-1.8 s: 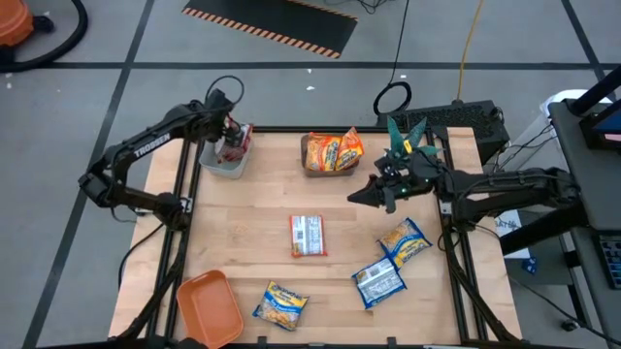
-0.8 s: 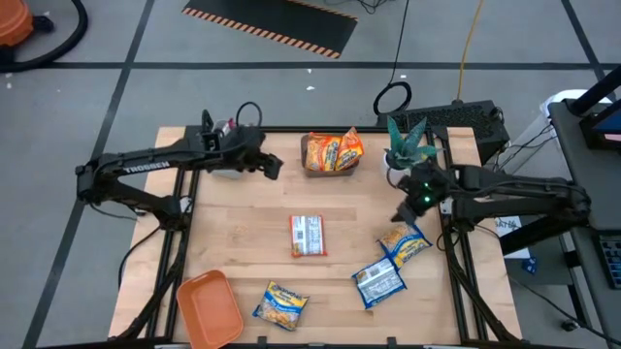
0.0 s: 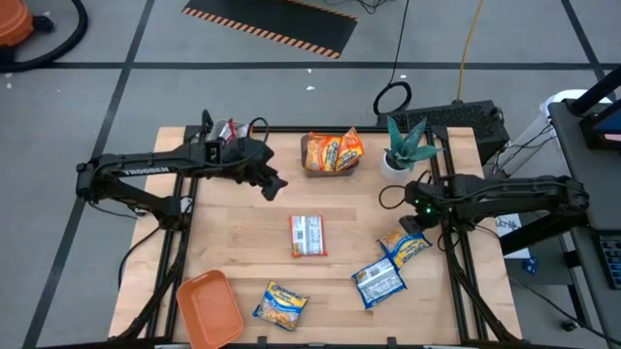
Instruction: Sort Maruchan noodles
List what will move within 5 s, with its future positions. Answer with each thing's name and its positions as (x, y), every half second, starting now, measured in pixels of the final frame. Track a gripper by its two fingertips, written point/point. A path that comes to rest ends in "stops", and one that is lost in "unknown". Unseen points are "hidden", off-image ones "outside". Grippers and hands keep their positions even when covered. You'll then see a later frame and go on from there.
blue and yellow noodle packet: (405, 242) (405, 242) (396, 250) (381, 256) (371, 254) (363, 244) (359, 238) (357, 238) (356, 238) stops
blue and white noodle packet: (378, 282) (378, 282) (373, 290) (365, 302) stops
robot's left gripper: (278, 173)/(287, 183) (276, 185)/(284, 198) (275, 181)/(286, 191) (273, 175)/(285, 183) (272, 170)/(286, 175) (313, 182)/(324, 190) (333, 207)/(336, 222) (342, 222)/(343, 235) (349, 228)/(349, 239) (352, 225)/(353, 235) (353, 230)/(354, 235)
robot's right gripper: (409, 234)/(416, 231) (411, 235)/(419, 230) (399, 242)/(406, 237) (391, 249)/(395, 248) (387, 247)/(387, 247) (371, 230)/(371, 230) (368, 227)/(368, 227) (364, 233)/(364, 233) (361, 229)/(361, 229) (361, 223)/(361, 223) (361, 216)/(361, 215)

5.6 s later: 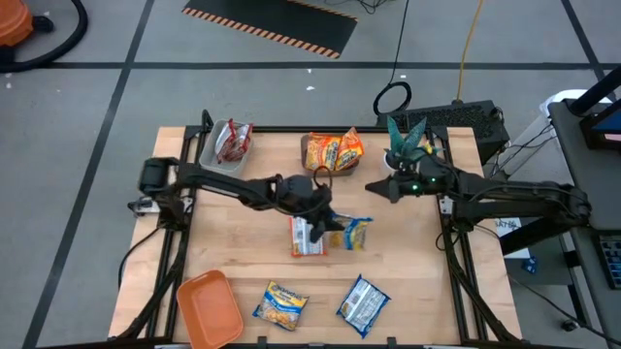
blue and yellow noodle packet: (348, 233) (304, 230) (264, 243) (233, 266) (212, 280) (197, 290) (199, 286) stops
robot's left gripper: (344, 223)/(345, 228) (301, 217)/(301, 223) (262, 233)/(260, 240) (232, 255)/(231, 262) (215, 269)/(217, 276) (203, 281)/(207, 288) (203, 280)/(207, 288) (200, 264)/(204, 280) (201, 237)/(209, 251) (211, 220)/(220, 232) (217, 211)/(227, 223)
robot's right gripper: (365, 187)/(366, 186) (365, 197)/(366, 196) (365, 204)/(367, 203) (366, 212)/(368, 210) (373, 230)/(373, 228) (375, 225)/(375, 223) (372, 215)/(373, 214) (365, 196)/(366, 196) (339, 209)/(342, 208) (322, 229)/(326, 227) (323, 227)/(327, 225)

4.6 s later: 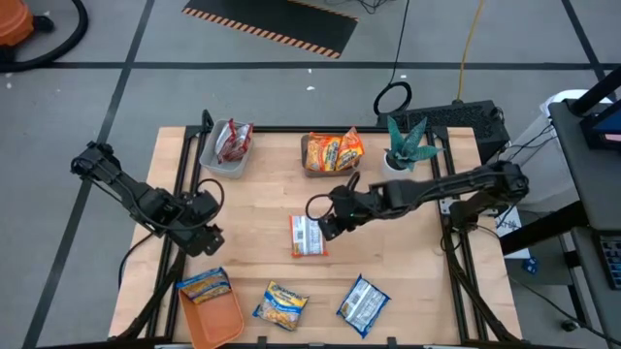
orange noodle packet: (308, 236) (308, 236) (308, 236) (308, 236) (308, 236) (308, 235) (309, 231) (318, 221) (324, 213) (327, 205) (327, 206)
robot's left gripper: (213, 218)/(222, 230) (217, 211)/(227, 223) (218, 208)/(229, 219) (219, 209)/(230, 221) (219, 209)/(229, 221) (220, 203)/(231, 214) (223, 198)/(236, 208) (249, 194)/(260, 205) (269, 195)/(280, 206) (281, 184)/(288, 198) (298, 176)/(304, 191)
robot's right gripper: (323, 228)/(326, 226) (320, 224)/(324, 223) (328, 248)/(333, 245) (320, 260)/(329, 251) (323, 260)/(330, 249) (322, 256)/(326, 249) (322, 245)/(322, 245) (326, 224)/(326, 224) (331, 211)/(331, 211) stops

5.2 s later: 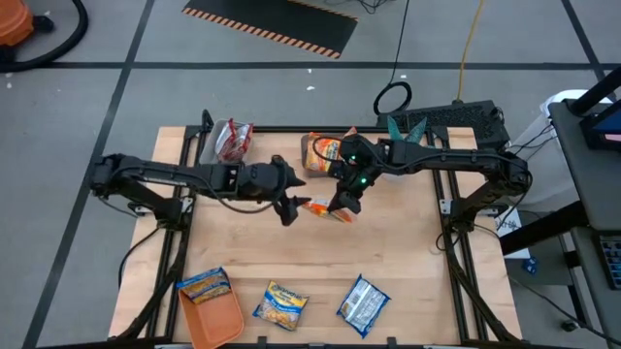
orange noodle packet: (327, 209) (326, 209) (329, 211) (328, 214) (329, 214) (330, 209) (330, 201) (332, 194) (333, 193) (336, 189) (341, 186)
robot's left gripper: (305, 182)/(311, 197) (310, 193)/(314, 209) (311, 201)/(313, 217) (313, 206)/(314, 219) (314, 207)/(315, 217) (315, 207)/(316, 215) (317, 204)/(319, 212) (318, 192)/(322, 198) (319, 192)/(322, 199) (321, 190)/(324, 197) (328, 184)/(331, 192)
robot's right gripper: (327, 210)/(327, 210) (326, 209)/(326, 209) (318, 203)/(318, 203) (316, 205)/(316, 205) (315, 204)/(315, 204) (316, 197)/(316, 197) (332, 176)/(334, 169) (347, 178)/(349, 168) (349, 177)/(351, 166) (351, 185)/(353, 174) (357, 169)/(361, 156)

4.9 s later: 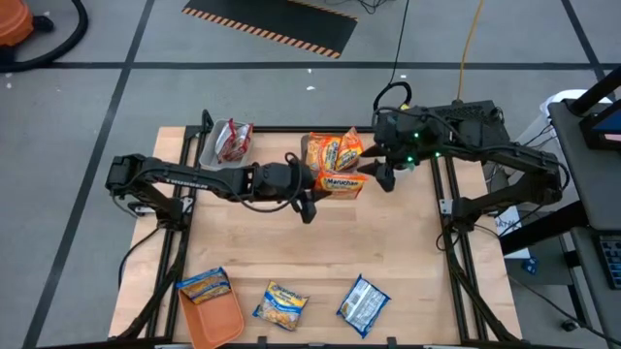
robot's left gripper: (328, 185)/(330, 192) (332, 189)/(334, 197) (332, 181)/(334, 189) (333, 177)/(335, 185) (333, 179)/(335, 187) (334, 180)/(336, 188) (334, 181)/(336, 188) (334, 181)/(336, 188) (334, 182)/(336, 189) (333, 177)/(337, 189) (330, 165)/(337, 179)
robot's right gripper: (357, 170)/(361, 157) (348, 177)/(351, 162) (351, 191)/(352, 175) (349, 190)/(348, 177) (348, 190)/(347, 182) (349, 192)/(348, 186) (349, 193)/(348, 187) (350, 194)/(350, 187) (350, 194)/(350, 187) (350, 193)/(350, 187) (350, 186)/(350, 180)

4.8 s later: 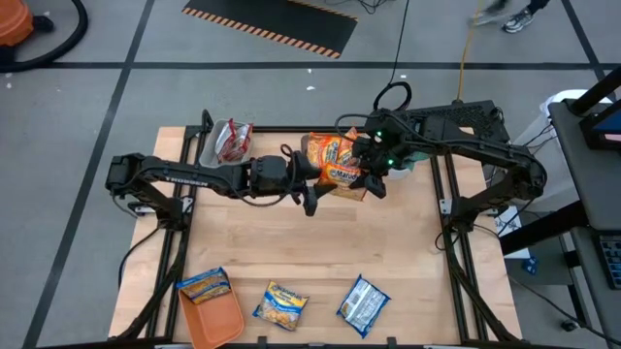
orange noodle packet: (343, 180) (343, 175) (343, 170) (338, 157) (333, 144) (325, 142) (322, 148) (322, 152) stops
robot's left gripper: (331, 172)/(336, 184) (325, 155)/(334, 172) (295, 137)/(307, 151) (278, 133)/(290, 146) (278, 139)/(291, 150) (280, 148)/(294, 159) (283, 160)/(296, 171) (285, 167)/(298, 178) (289, 163)/(302, 174) (290, 166)/(302, 179) (290, 183)/(300, 199)
robot's right gripper: (350, 189)/(350, 183) (351, 183)/(351, 177) (351, 178)/(351, 173) (347, 164)/(349, 159) (341, 146)/(342, 142) (329, 145)/(331, 141) (326, 152)/(327, 148) (330, 155)/(330, 151) (333, 155)/(335, 146) (345, 146)/(348, 136) (362, 185)/(367, 175)

